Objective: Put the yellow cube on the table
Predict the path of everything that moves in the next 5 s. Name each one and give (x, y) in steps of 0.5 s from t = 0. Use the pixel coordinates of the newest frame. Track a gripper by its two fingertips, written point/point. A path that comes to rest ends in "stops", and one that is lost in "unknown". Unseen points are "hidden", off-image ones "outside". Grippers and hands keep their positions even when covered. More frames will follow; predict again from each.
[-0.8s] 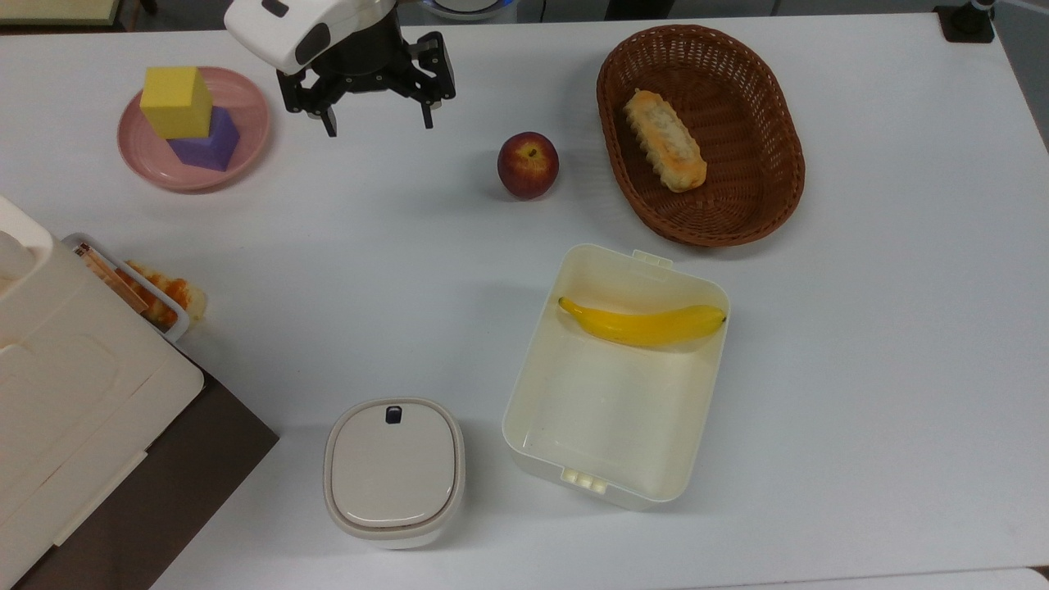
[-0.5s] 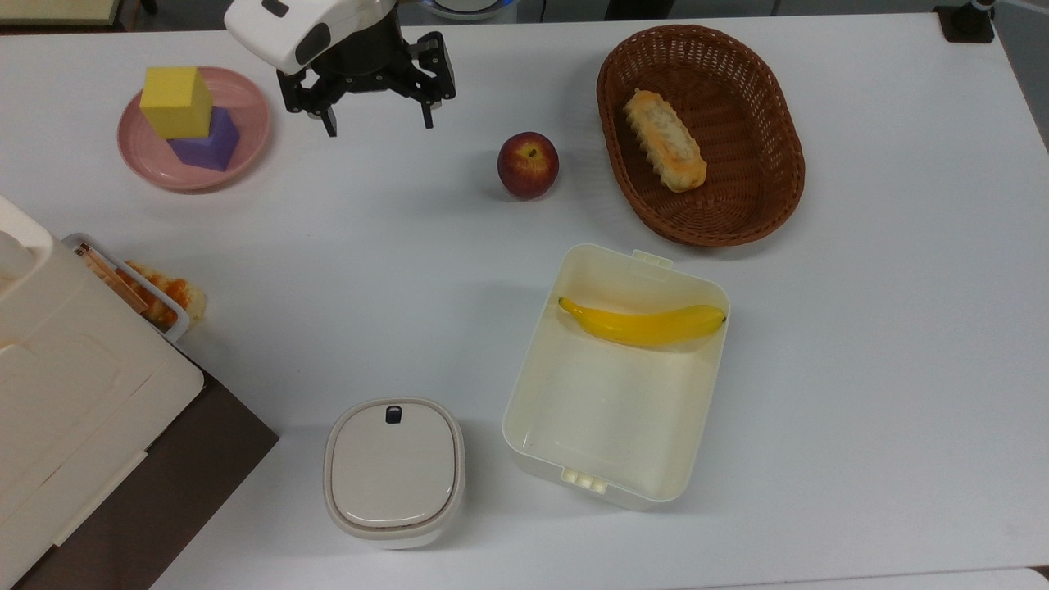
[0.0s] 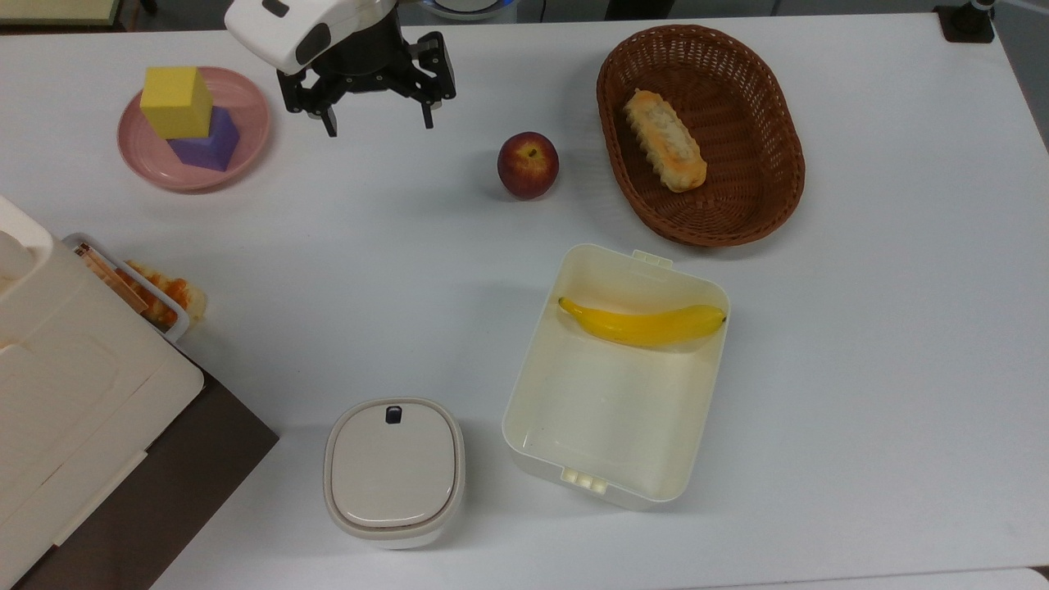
yellow cube: (177, 102) (177, 102) (177, 102) (177, 102) (177, 102) (177, 102) (177, 102) (177, 102) (177, 102) (178, 103) (202, 112)
gripper: (335, 129)/(424, 122) (334, 129)/(422, 122) (286, 118)/(377, 104) (244, 131)/(323, 103) (209, 208)/(277, 175) (192, 234)/(260, 202) (180, 146)/(258, 121) (122, 76)/(198, 64) (122, 80)/(194, 71) (149, 99)/(209, 92) (156, 97)/(198, 91)

